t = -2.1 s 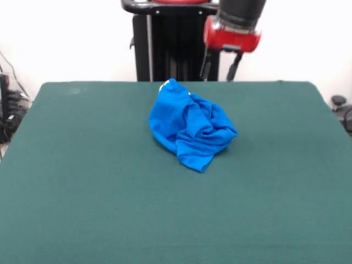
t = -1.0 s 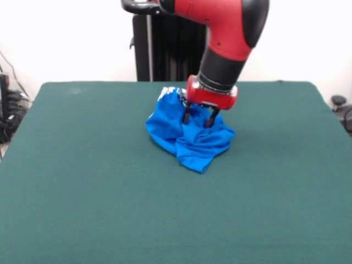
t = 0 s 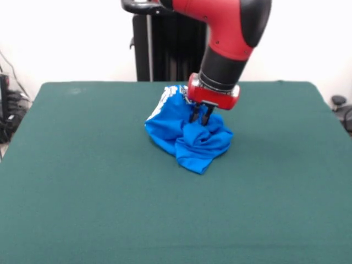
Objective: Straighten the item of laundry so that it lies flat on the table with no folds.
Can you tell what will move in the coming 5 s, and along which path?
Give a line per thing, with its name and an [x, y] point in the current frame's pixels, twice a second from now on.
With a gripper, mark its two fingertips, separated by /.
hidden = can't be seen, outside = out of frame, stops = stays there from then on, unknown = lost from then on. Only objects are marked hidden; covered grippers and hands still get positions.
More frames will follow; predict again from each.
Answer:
blue T-shirt: [189, 127] [192, 120] [194, 101] [163, 97] [113, 107] [75, 114] [94, 106] [163, 127] [179, 142] [199, 148] [230, 145]
gripper: [198, 127]/[197, 127] [203, 112]/[201, 112] [209, 71]/[207, 70] [162, 60]/[160, 60] [109, 70]/[107, 69] [70, 75]/[68, 74] [100, 66]/[98, 65] [171, 94]/[169, 93] [193, 124]/[191, 123] [226, 134]/[225, 133] [263, 130]/[261, 129]

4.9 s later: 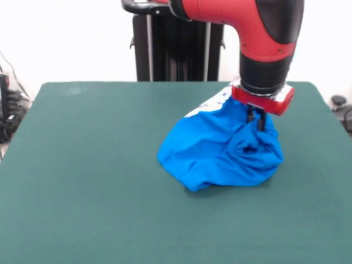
blue T-shirt: [224, 144] [253, 153] [255, 155] stops
gripper: [260, 130]/[258, 129] [298, 147]/[286, 144] [309, 144]/[287, 138] [310, 133]/[286, 127] [292, 152]/[269, 143] [267, 176]/[249, 166] [268, 180]/[249, 169] [276, 170]/[275, 170] [284, 165]/[284, 165] [306, 174]/[285, 164] [306, 180]/[285, 169]

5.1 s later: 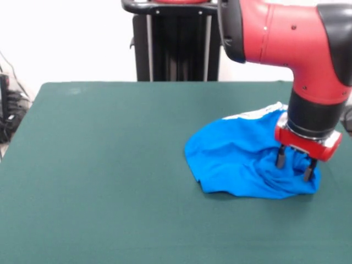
blue T-shirt: [256, 156] [255, 156] [255, 156] [252, 155] [257, 148] [267, 139] [188, 125] [105, 112] [102, 118] [132, 127] [187, 128]
gripper: [305, 180]/[284, 170] [297, 187]/[278, 174] [289, 184]/[285, 180] [284, 181]/[284, 181] [285, 151]/[285, 151] [277, 106]/[276, 106] [171, 65]/[171, 65] [72, 56]/[72, 56] [78, 67]/[78, 67] [144, 82]/[144, 82] [215, 90]/[215, 90]

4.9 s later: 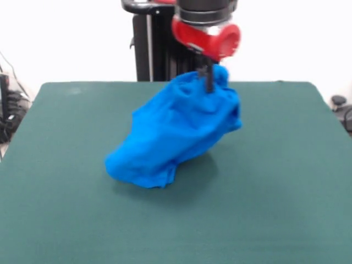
blue T-shirt: [175, 128] [234, 131] [281, 125] [295, 80] [245, 29] [188, 44] [187, 64] [187, 75] [174, 90] [171, 92] [163, 98]
gripper: [205, 89]/[205, 89] [260, 93]/[259, 93] [308, 79]/[307, 79] [328, 24]/[328, 24] outside outside [174, 32]/[173, 32] [178, 49]/[178, 49] [145, 106]/[145, 106] [137, 116]/[137, 116] [129, 121]/[129, 121]

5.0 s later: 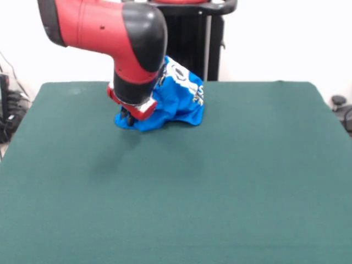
blue T-shirt: [163, 98] [149, 111] [135, 128] [121, 141] [109, 153] [103, 162] stops
gripper: [129, 121]/[129, 121] [111, 141]/[111, 141] [90, 157]/[90, 157] [76, 167]/[76, 166] [64, 176]/[54, 168] [59, 166]/[44, 152] [41, 143]/[30, 129] [38, 146]/[30, 134] [61, 153]/[51, 141] [99, 168]/[86, 156] [125, 179]/[112, 167]

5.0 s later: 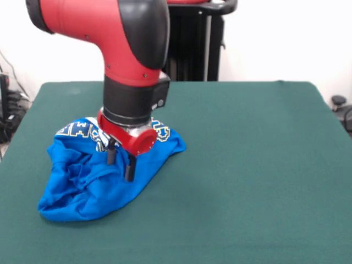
gripper: [125, 179]/[112, 167] [126, 172]/[113, 159] [120, 164]/[106, 151] [94, 150]/[81, 136] [83, 143]/[70, 129] [86, 149]/[72, 135] [87, 160]/[73, 147] [93, 169]/[79, 156] [98, 169]/[84, 156] [107, 161]/[95, 148] [119, 156]/[107, 144]

